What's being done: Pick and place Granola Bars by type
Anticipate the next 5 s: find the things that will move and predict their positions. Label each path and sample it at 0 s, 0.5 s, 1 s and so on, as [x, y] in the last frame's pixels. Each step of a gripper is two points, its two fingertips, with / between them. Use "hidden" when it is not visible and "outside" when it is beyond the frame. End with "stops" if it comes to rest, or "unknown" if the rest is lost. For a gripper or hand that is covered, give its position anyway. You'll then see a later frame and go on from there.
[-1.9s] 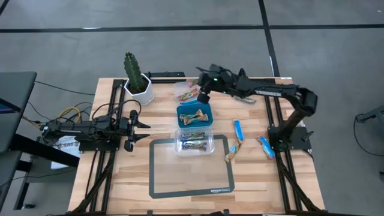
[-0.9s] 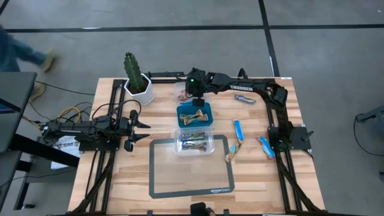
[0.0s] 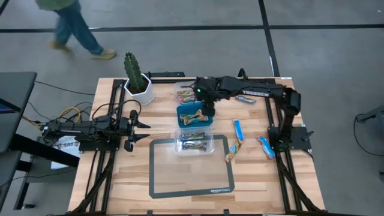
robot's right gripper: [205, 103]/[206, 96] [228, 112]/[230, 105] [234, 107]/[236, 101] [239, 104]/[242, 99] [242, 103]/[245, 96] [243, 106]/[247, 98] [243, 105]/[245, 98] [243, 102]/[244, 100] [241, 103]/[241, 102] [238, 104]/[239, 104] [238, 120]/[239, 119]

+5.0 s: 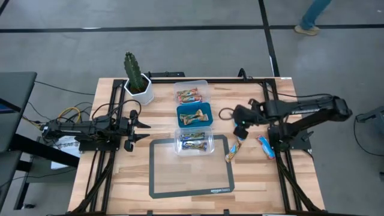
dark blue granola bar: hidden [236, 130] [213, 133] hidden hidden [197, 143] stops
robot's right gripper: [238, 120]/[239, 119] [232, 132]/[232, 131] [208, 132]/[208, 131] [201, 139]/[201, 138] [198, 143]/[198, 141] [203, 145]/[202, 138] [231, 147]/[229, 140] [237, 156]/[232, 149] [238, 155]/[234, 148] [237, 152]/[233, 146] [236, 152]/[234, 147]

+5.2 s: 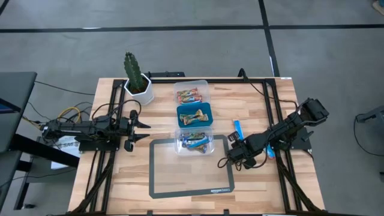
tan granola bar: hidden [227, 157] hidden hidden hidden hidden hidden hidden hidden hidden [194, 108]
robot's right gripper: [236, 151]/[234, 148] [225, 150]/[224, 148] [224, 147]/[224, 144] [225, 155]/[223, 149] [228, 162]/[225, 152] [231, 164]/[229, 154] [229, 163]/[227, 155] [227, 159]/[227, 159] [223, 156]/[223, 155] [199, 121]/[199, 121] [195, 108]/[195, 108]

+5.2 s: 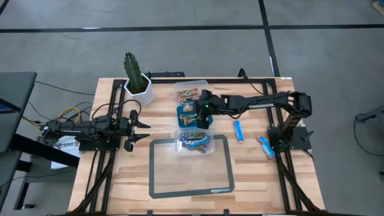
blue and tan granola bar: [238, 131] [238, 131] [238, 131] [238, 131] [238, 131] [238, 131] [237, 129] [234, 123] [225, 113] [209, 106] [193, 113]
robot's right gripper: [194, 110]/[194, 109] [197, 109]/[197, 106] [207, 115]/[209, 109] [237, 118]/[244, 114] [236, 127]/[243, 123] [234, 132]/[242, 129] [235, 132]/[238, 130] [232, 127]/[233, 127] [223, 113]/[225, 112] [206, 107]/[208, 106] [194, 114]/[195, 112]

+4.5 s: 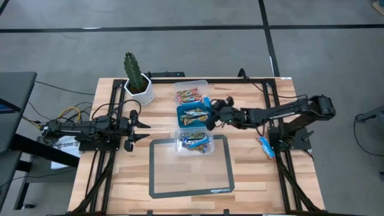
blue and tan granola bar: [209, 106] [193, 113] [195, 117] stops
robot's right gripper: [206, 107]/[208, 106] [194, 114]/[195, 112] [197, 116]/[197, 115] [199, 117]/[198, 113] [205, 119]/[207, 111] [227, 125]/[233, 118] [238, 139]/[244, 133] [256, 146]/[262, 141] [262, 148]/[269, 144] stops

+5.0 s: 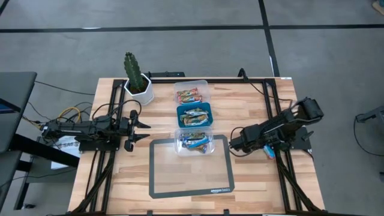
blue and red granola bar: [266, 148] [256, 147] [245, 146] [243, 143] hidden hidden [208, 83] [193, 92] [192, 95] stops
robot's right gripper: [261, 146]/[267, 145] [254, 147]/[257, 146] [240, 145]/[243, 144] [239, 142]/[239, 142] [236, 131]/[236, 131] [215, 104]/[215, 104] [203, 82]/[203, 81] [194, 86]/[194, 86] [192, 90]/[193, 87] [192, 96]/[195, 90] [212, 110]/[214, 104]

